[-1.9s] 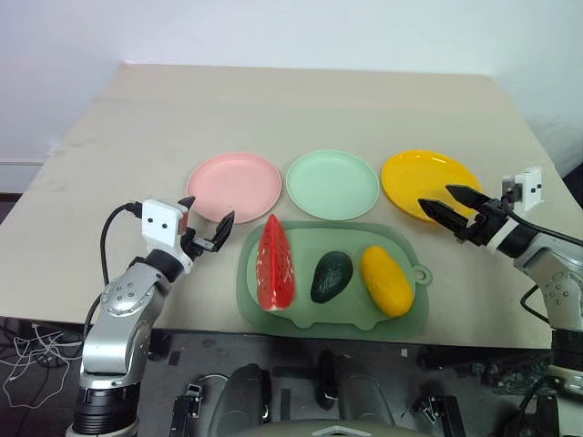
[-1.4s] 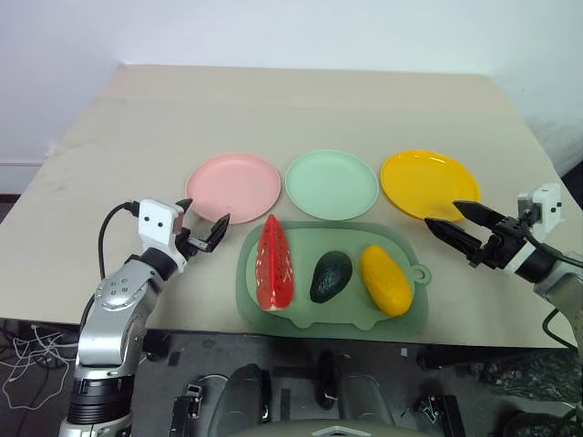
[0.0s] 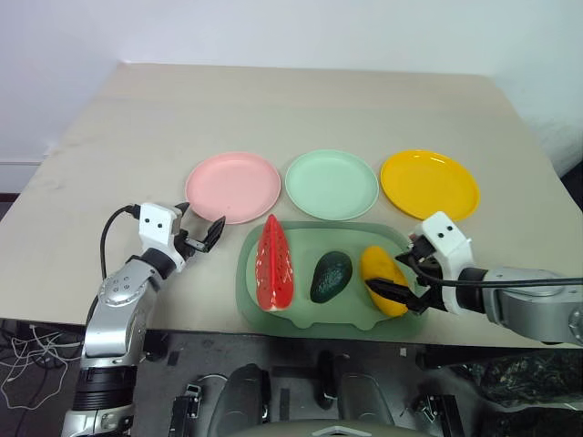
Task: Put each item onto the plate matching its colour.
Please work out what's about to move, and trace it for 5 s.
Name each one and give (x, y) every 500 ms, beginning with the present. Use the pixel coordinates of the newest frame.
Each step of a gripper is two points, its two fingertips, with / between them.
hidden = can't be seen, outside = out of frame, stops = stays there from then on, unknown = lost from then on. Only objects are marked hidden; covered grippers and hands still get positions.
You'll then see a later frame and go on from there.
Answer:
yellow mango: (386, 280) (383, 279) (418, 203) (428, 183) (428, 182) (428, 181) (428, 181) (428, 181) (428, 181) (424, 179) (424, 179)
dark green avocado: (332, 276) (332, 276) (332, 276) (332, 276) (332, 276) (332, 276) (332, 276) (333, 268) (342, 227) (346, 185) (330, 178)
left gripper: (189, 202)/(225, 217) (188, 202)/(224, 216) (183, 191)/(222, 205) (186, 185)/(224, 200) (190, 181)/(228, 198) (194, 178)/(231, 196) (196, 179)/(233, 197) (207, 189)/(242, 210) (215, 210)/(246, 236) (221, 227)/(249, 256) (239, 207)/(271, 233)
right gripper: (365, 281)/(395, 258) (365, 285)/(388, 261) (398, 212)/(414, 188) (397, 228)/(398, 194) (386, 270)/(370, 225) (369, 293)/(342, 250) (348, 291)/(323, 255) (338, 280)/(315, 248) (345, 239)/(331, 208) (349, 198)/(343, 168) (343, 191)/(337, 152)

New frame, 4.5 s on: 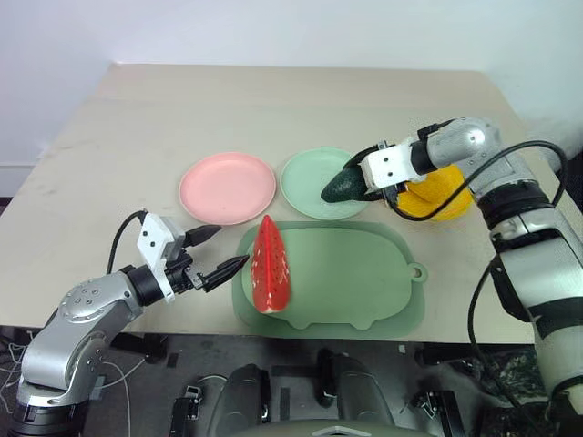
dark green avocado: (346, 185) (330, 178) (316, 176) (312, 173) (316, 174) (316, 178) (315, 172) (316, 170) (318, 175) (316, 172) (315, 171)
red watermelon slice: (271, 268) (270, 268) (268, 272) (269, 283) (269, 291) (265, 302) stops
left gripper: (221, 227)/(249, 256) (239, 207)/(271, 233) (249, 220)/(282, 240) (254, 237)/(287, 250) (255, 237)/(286, 250) (257, 239)/(278, 246) (252, 221)/(266, 225) (239, 195)/(249, 198) (223, 194)/(247, 203) (234, 220)/(268, 237) (244, 233)/(277, 253)
right gripper: (349, 198)/(343, 168) (343, 191)/(337, 152) (342, 184)/(340, 142) (339, 176)/(341, 133) (347, 178)/(354, 134) (352, 180)/(362, 136) (356, 178)/(369, 133) (360, 181)/(373, 135) (346, 191)/(357, 147) (335, 199)/(346, 156) (333, 203)/(345, 161)

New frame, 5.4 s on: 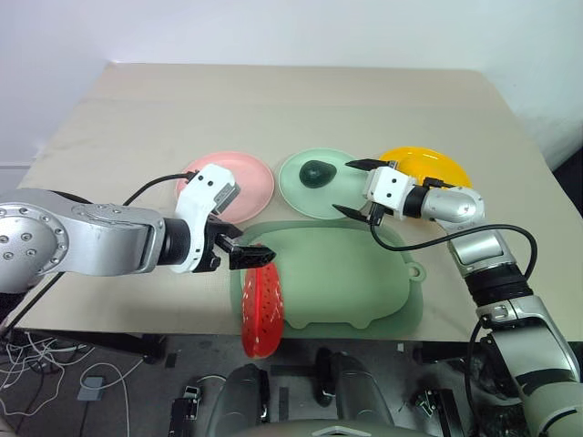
red watermelon slice: (262, 302) (262, 302) (261, 303) (258, 303) (256, 303) (252, 305) (244, 301) (244, 271) (236, 228) (226, 188) (227, 184)
left gripper: (242, 233)/(276, 254) (244, 242)/(277, 263) (245, 253)/(279, 275) (243, 258)/(277, 281) (244, 257)/(277, 278) (250, 257)/(277, 271) (255, 254)/(271, 259) (247, 227)/(264, 230) (233, 188)/(247, 191) (215, 153)/(233, 158) (213, 150)/(239, 157)
right gripper: (332, 205)/(344, 164) (330, 203)/(343, 163) (330, 203)/(344, 163) (330, 203)/(344, 163) (330, 202)/(344, 162) (330, 202)/(344, 162) (330, 202)/(344, 162) (330, 200)/(344, 159) (333, 194)/(348, 153) (339, 190)/(355, 148) (341, 192)/(358, 151)

